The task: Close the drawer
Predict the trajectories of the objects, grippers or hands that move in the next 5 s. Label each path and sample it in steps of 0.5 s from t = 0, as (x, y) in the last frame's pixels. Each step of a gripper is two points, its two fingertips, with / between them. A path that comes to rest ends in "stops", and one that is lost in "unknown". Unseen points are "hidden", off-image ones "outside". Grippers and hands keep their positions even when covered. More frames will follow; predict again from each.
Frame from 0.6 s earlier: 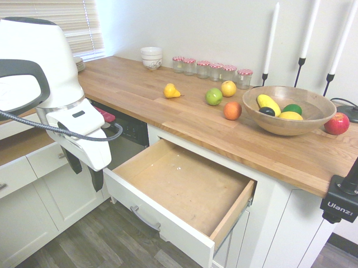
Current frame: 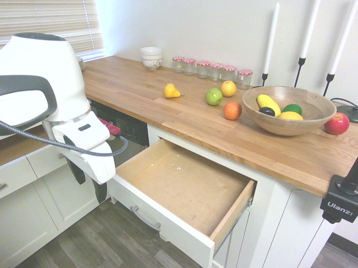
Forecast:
white-fronted wooden drawer: (178, 196) (178, 196) (178, 196) (178, 196) (178, 196) (178, 196) (178, 196) (178, 196) (178, 196) (182, 193) (190, 187)
gripper: (104, 203)/(86, 187) (112, 236)/(93, 219) (119, 265)/(100, 247) (136, 255)/(116, 241) (139, 255)/(119, 241) (136, 255)/(120, 242) (132, 251)/(124, 245) (133, 242)/(133, 242) (136, 241)/(136, 241) (145, 230)/(145, 230) (156, 219)/(156, 219)

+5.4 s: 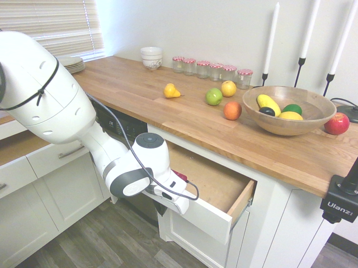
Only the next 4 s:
white-fronted wooden drawer: (195, 183) (200, 179) (205, 174) (210, 171) (213, 169) (216, 166) stops
gripper: (163, 213)/(163, 213) (167, 207)/(167, 207) (171, 202)/(171, 202) (176, 195)/(176, 195) (182, 192)/(182, 192) (187, 189)/(187, 189) (189, 187)/(189, 187) (189, 188)/(189, 188) (183, 192)/(183, 192)

